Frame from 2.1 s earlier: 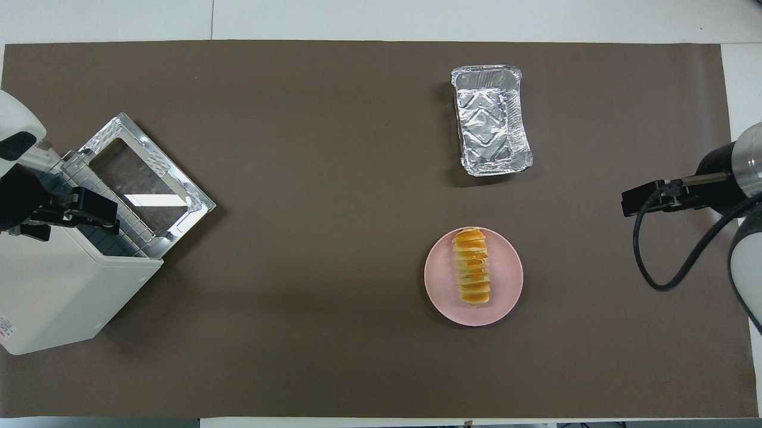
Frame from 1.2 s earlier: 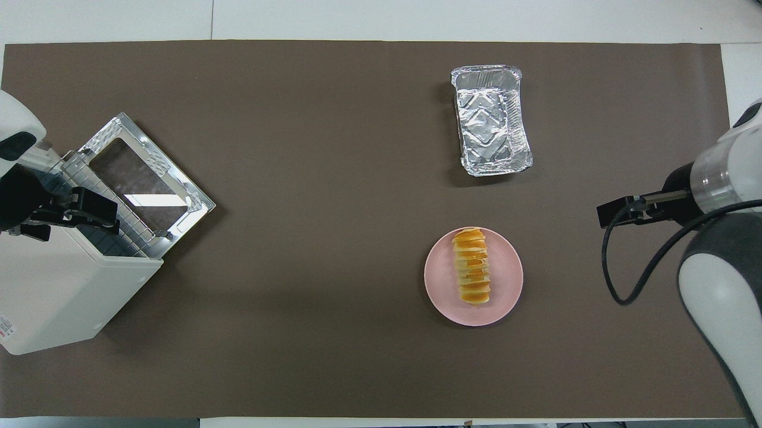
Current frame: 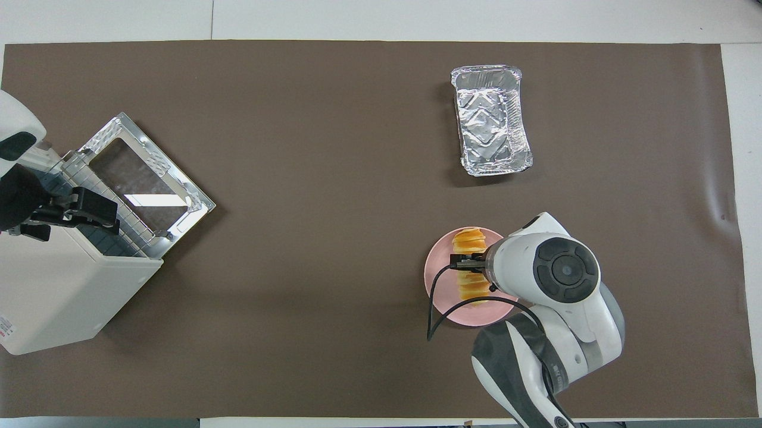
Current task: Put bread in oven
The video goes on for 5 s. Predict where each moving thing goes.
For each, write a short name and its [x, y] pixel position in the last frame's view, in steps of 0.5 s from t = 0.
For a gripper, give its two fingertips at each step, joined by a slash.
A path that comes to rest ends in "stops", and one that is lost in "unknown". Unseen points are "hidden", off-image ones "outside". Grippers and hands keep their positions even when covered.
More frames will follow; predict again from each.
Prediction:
golden ridged bread loaf: [472, 265] [472, 265] [473, 265] [475, 255] [495, 194] [517, 131] [503, 114] [492, 104] [484, 105] [480, 115] [474, 118]
robot's right gripper: [508, 263]/[463, 261] [500, 262]/[457, 259] [481, 261]/[457, 260] [473, 252]/[465, 252] [495, 194]/[488, 193] [525, 125]/[518, 124] [501, 108]/[494, 108] [486, 99]/[479, 98] [478, 104]/[472, 103] [479, 113]/[473, 113] [501, 112]/[465, 110]

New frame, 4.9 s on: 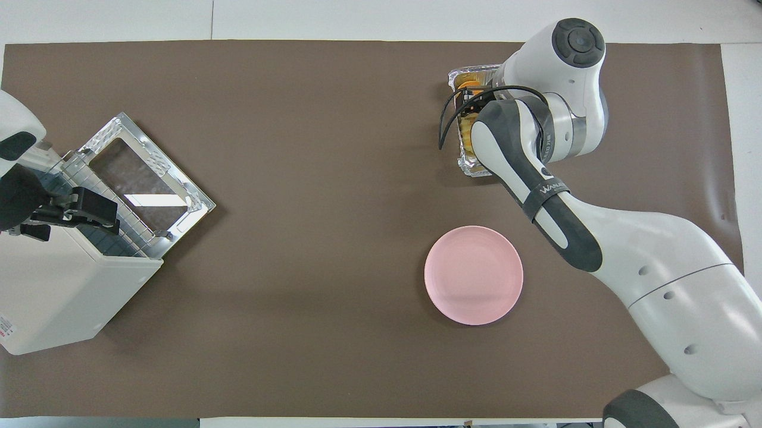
golden ridged bread loaf: [474, 118] [474, 118] [474, 118] [474, 118] [474, 118] [461, 123] [383, 162] [336, 194] [323, 207] stops
aluminium foil tray: [488, 120] [488, 120] [488, 120] [488, 120] [488, 120] [474, 124] [391, 166] [342, 200] [330, 214] stops
robot's right gripper: [496, 112]/[465, 111] [524, 113]/[482, 112] [533, 115]/[495, 116] [516, 121]/[505, 122] [511, 121]/[511, 121] [513, 117]/[512, 117] [417, 165]/[416, 165] [366, 208]/[366, 208] [362, 214]/[361, 214] [371, 214]/[352, 213] [432, 184]/[387, 175]

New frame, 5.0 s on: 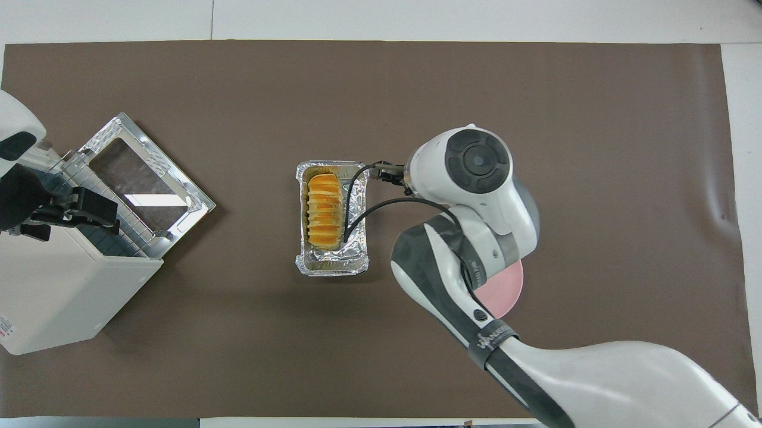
golden ridged bread loaf: [324, 210] [324, 210] [324, 210] [324, 210] [324, 210] [319, 211] [249, 183] [143, 161] [97, 186] [78, 207] [76, 214]
aluminium foil tray: [332, 219] [332, 219] [332, 219] [332, 219] [332, 219] [327, 219] [258, 190] [152, 166] [105, 186] [87, 202] [83, 207]
robot's left gripper: [111, 227]/[46, 233] [185, 198]/[122, 199] [346, 190]/[296, 193] [388, 214]/[345, 215] [379, 217]/[351, 219] [357, 217]/[357, 217] [295, 180]/[294, 180] [186, 142]/[185, 143] [136, 161]/[136, 162] [117, 185]/[116, 185] [113, 196]/[112, 196]
robot's right gripper: [431, 185]/[386, 176] [573, 133]/[524, 136] [644, 176]/[586, 185] [690, 201]/[629, 209] [697, 199]/[635, 207] [704, 198]/[641, 204] stops

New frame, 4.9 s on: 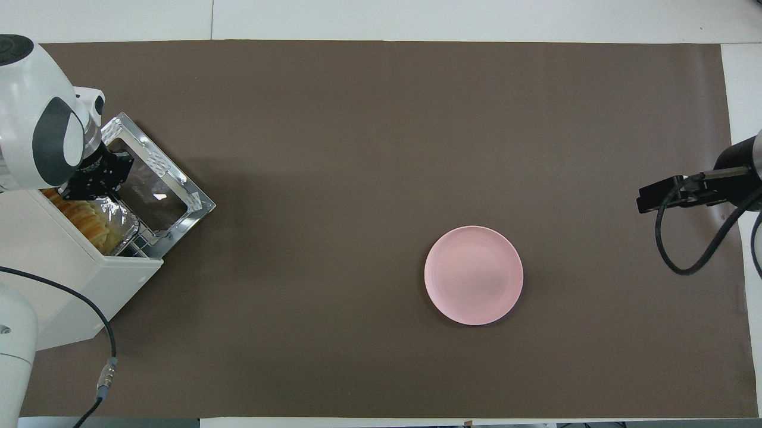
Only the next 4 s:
robot's left gripper: [113, 195]/[113, 196] [121, 189]/[103, 199] [120, 156]/[70, 178] [108, 148]/[49, 165] [80, 196]/[14, 197] [87, 215]/[21, 212] [84, 220]/[16, 217] [92, 221]/[25, 216] [104, 228]/[39, 223]

